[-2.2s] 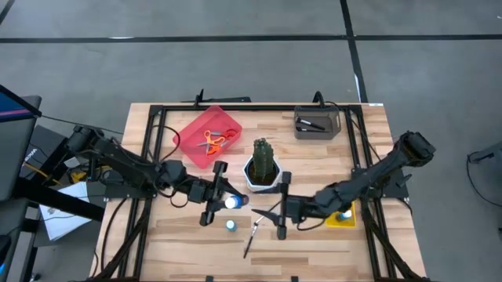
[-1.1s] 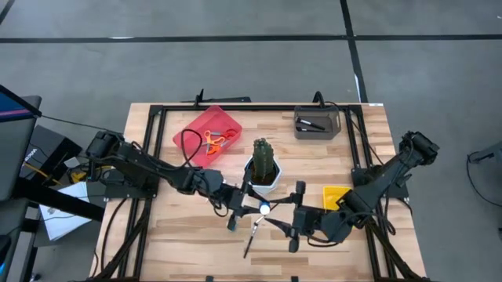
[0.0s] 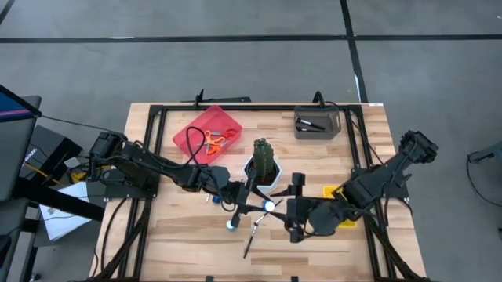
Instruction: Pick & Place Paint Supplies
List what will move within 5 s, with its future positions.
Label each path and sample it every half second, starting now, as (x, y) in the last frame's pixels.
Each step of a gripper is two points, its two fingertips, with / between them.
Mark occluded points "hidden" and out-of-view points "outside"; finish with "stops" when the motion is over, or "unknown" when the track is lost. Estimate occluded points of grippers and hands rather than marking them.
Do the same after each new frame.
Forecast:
blue paint bottle with white cap: (268, 205) (268, 205) (268, 205) (268, 204) (275, 218) (291, 227) (316, 213) (328, 200) (332, 198) stops
robot's left gripper: (273, 203)/(270, 211) (272, 203)/(270, 211) (273, 203)/(270, 211) (273, 197)/(271, 207) (261, 197)/(255, 211) (231, 210)/(224, 222) (223, 200)/(217, 213) (226, 194)/(220, 208) stops
robot's right gripper: (269, 212)/(270, 196) (267, 211)/(267, 195) (267, 210)/(267, 201) (267, 210)/(267, 203) (270, 223)/(269, 216) (292, 228)/(291, 221) (315, 214)/(317, 208) (329, 196)/(332, 191) (334, 194)/(337, 190) stops

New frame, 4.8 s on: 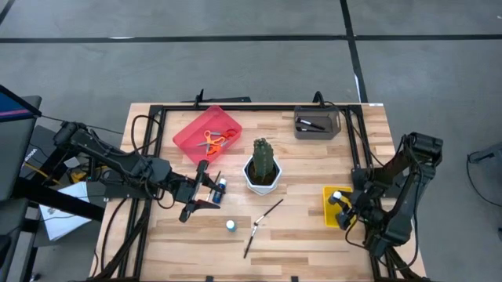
blue paint bottle with white cap: (334, 198) (333, 201) (332, 204) (331, 208) (333, 212) (333, 215) stops
robot's left gripper: (226, 194)/(221, 207) (226, 195)/(221, 207) (227, 194)/(222, 207) (227, 194)/(222, 207) (227, 194)/(222, 207) (227, 194)/(222, 207) (227, 194)/(222, 207) (227, 194)/(222, 207) (229, 177)/(227, 190) (228, 168)/(228, 181) (228, 167)/(228, 180)
robot's right gripper: (334, 196)/(337, 192) (337, 194)/(341, 190) (334, 198)/(337, 194) (332, 208)/(334, 203) (333, 211)/(336, 207) (333, 215)/(336, 209) (333, 216)/(337, 207) (334, 209)/(339, 199) (321, 185)/(327, 175) (319, 170)/(326, 160) (316, 171)/(323, 161)

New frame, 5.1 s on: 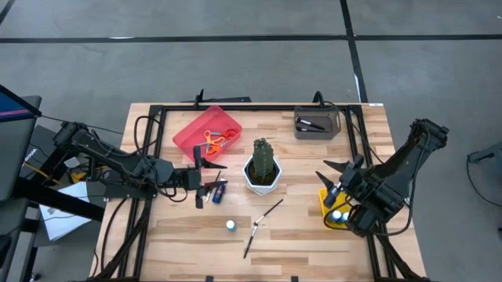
robot's left gripper: (228, 168)/(228, 181) (214, 190)/(213, 200) (189, 199)/(192, 208) (195, 201)/(199, 209) (201, 199)/(206, 206) (203, 198)/(208, 203) (204, 197)/(207, 199) (205, 199)/(205, 199) (206, 203)/(206, 203) (207, 201)/(207, 201) (207, 198)/(207, 198)

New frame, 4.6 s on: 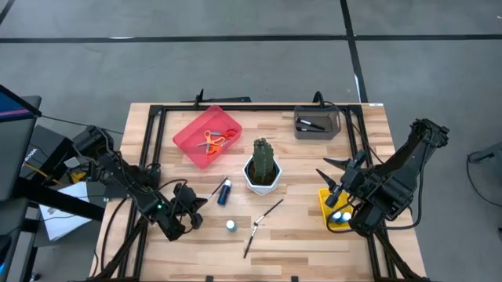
thin black paintbrush: (216, 190) (217, 186) (219, 192) (221, 204) (224, 216) (226, 224) (234, 228) (251, 231) (264, 230) (276, 229) (284, 224)
robot's left gripper: (207, 200)/(207, 201) (208, 196)/(208, 196) (208, 197)/(208, 197) (207, 208)/(207, 208) (205, 220)/(205, 220) (206, 228)/(206, 228) (212, 230)/(212, 230) (231, 227)/(231, 227) (236, 215)/(236, 215) (251, 226)/(251, 226) (262, 221)/(262, 221)
robot's right gripper: (316, 169)/(323, 159) (316, 169)/(323, 159) (316, 169)/(323, 159) (316, 169)/(323, 159) (317, 169)/(323, 159) (317, 170)/(323, 160) (316, 170)/(323, 161) (316, 170)/(323, 161) (316, 171)/(323, 161) (310, 178)/(316, 167) (304, 198)/(308, 186)

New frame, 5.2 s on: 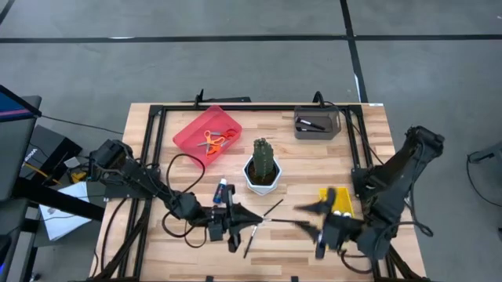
thin black paintbrush: (285, 221) (278, 245) (280, 244) (282, 240) (282, 240) (282, 240) (282, 240) (282, 239) (282, 238) (284, 239) (286, 239)
robot's left gripper: (262, 221)/(262, 221) (257, 237)/(257, 237) (257, 237)/(257, 237) (260, 234)/(260, 234) (259, 235)/(259, 235) (259, 235)/(259, 235) (259, 235)/(259, 235) (259, 239)/(259, 239) (259, 237)/(259, 238) (257, 222)/(258, 228) (254, 229)/(255, 234)
robot's right gripper: (291, 221)/(293, 208) (278, 238)/(277, 225) (278, 251)/(274, 238) (279, 254)/(275, 240) (279, 254)/(275, 240) (278, 252)/(275, 242) (278, 250)/(276, 243) (277, 246)/(276, 245) (276, 243)/(276, 242) (280, 245)/(280, 245) (280, 244)/(280, 243)

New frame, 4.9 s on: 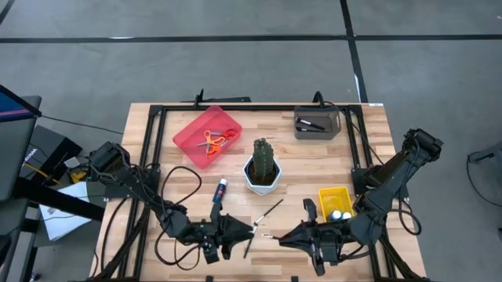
thin black paintbrush: (285, 240) (290, 238) (301, 201) (318, 167) hidden hidden hidden hidden hidden hidden hidden
robot's left gripper: (254, 229)/(255, 235) (253, 226)/(255, 231) (253, 222)/(255, 227) (253, 217)/(254, 222) (252, 214)/(254, 219) (252, 211)/(254, 216) (252, 207)/(254, 212) stops
robot's right gripper: (280, 244)/(280, 243) (278, 233)/(278, 232) (291, 198)/(291, 198) (309, 161)/(309, 160) (322, 135)/(322, 134) (315, 121)/(316, 120) (320, 116)/(320, 115) (316, 121)/(316, 121) stops

